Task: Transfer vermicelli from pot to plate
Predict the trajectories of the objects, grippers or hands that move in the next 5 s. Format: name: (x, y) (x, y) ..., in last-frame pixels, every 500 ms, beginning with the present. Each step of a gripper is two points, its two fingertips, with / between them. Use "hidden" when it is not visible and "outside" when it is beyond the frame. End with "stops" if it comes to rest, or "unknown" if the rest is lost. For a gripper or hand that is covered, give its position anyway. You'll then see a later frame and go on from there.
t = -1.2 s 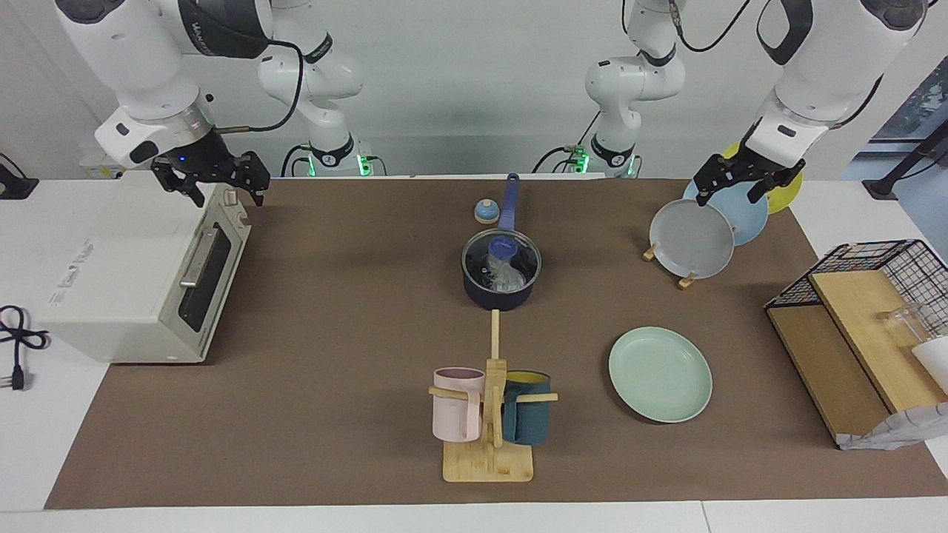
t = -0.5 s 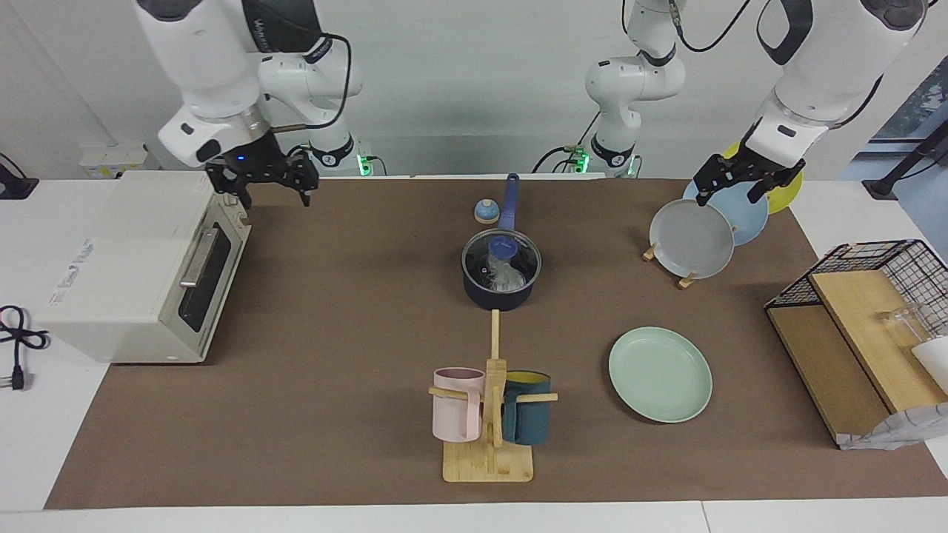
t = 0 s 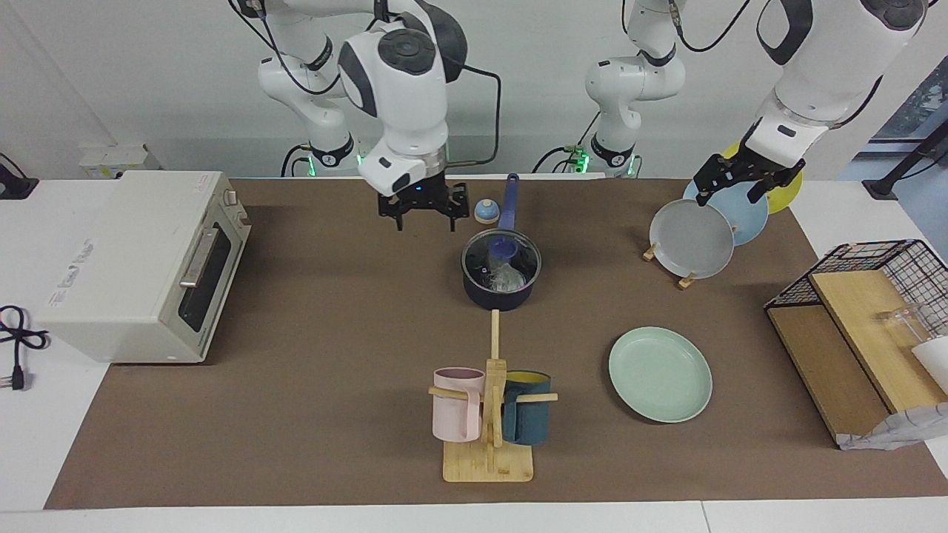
glass lid with blue knob: (501, 261) (501, 261) (501, 261) (501, 261) (485, 266) (420, 286) (329, 312) (327, 309) stops
robot's left gripper: (704, 202)/(752, 198) (704, 202)/(752, 198) (704, 202)/(752, 198) (704, 202)/(752, 198) (704, 202)/(752, 198) (702, 201)/(750, 198) (648, 205)/(697, 205) (521, 242)/(565, 245) (491, 269)/(531, 270) (491, 273)/(529, 272) (477, 272)/(514, 270)
robot's right gripper: (405, 227)/(453, 228) (472, 235)/(516, 236) (485, 248)/(526, 249) (489, 257)/(517, 257) (485, 255)/(514, 256) (403, 285)/(435, 283) (315, 308)/(346, 303) (310, 305)/(340, 302) (315, 301)/(345, 298) (291, 288)/(335, 285) (248, 224)/(302, 223)

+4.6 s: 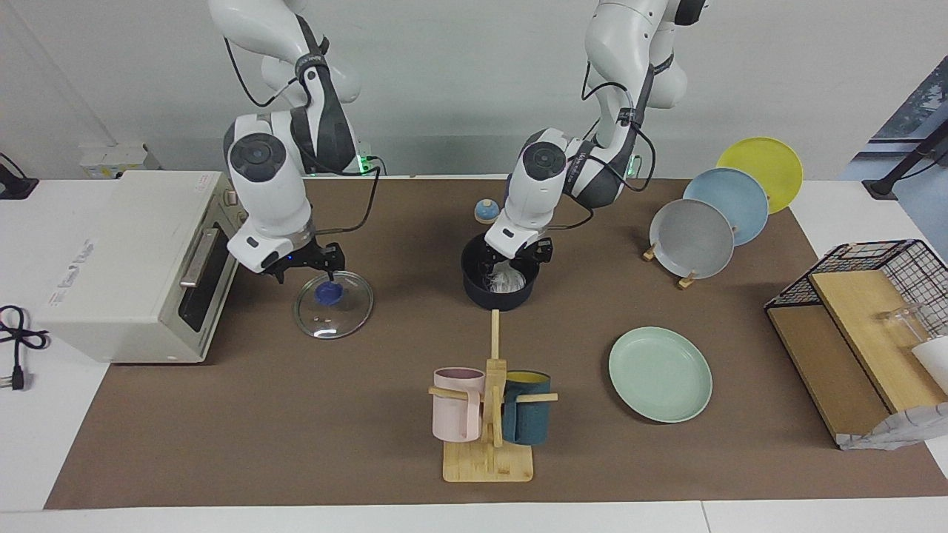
white vermicelli bundle: (504, 274) (504, 274) (505, 274) (517, 266) (577, 262) (654, 303) (657, 348) (656, 366) stops
robot's left gripper: (491, 273)/(528, 271) (478, 273)/(515, 271) (497, 279)/(509, 278) (516, 268)/(526, 268) (559, 238)/(569, 236) (666, 295)/(677, 294) (654, 345)/(664, 345) (655, 358)/(665, 359) (662, 356)/(683, 359) (693, 285)/(742, 289) (700, 220)/(749, 220)
robot's right gripper: (283, 278)/(329, 276) (243, 215)/(298, 214) (223, 202)/(278, 202) (217, 198)/(269, 199) (215, 195)/(267, 196) (207, 198)/(259, 200) (206, 196)/(259, 197) (200, 186)/(252, 189) stops

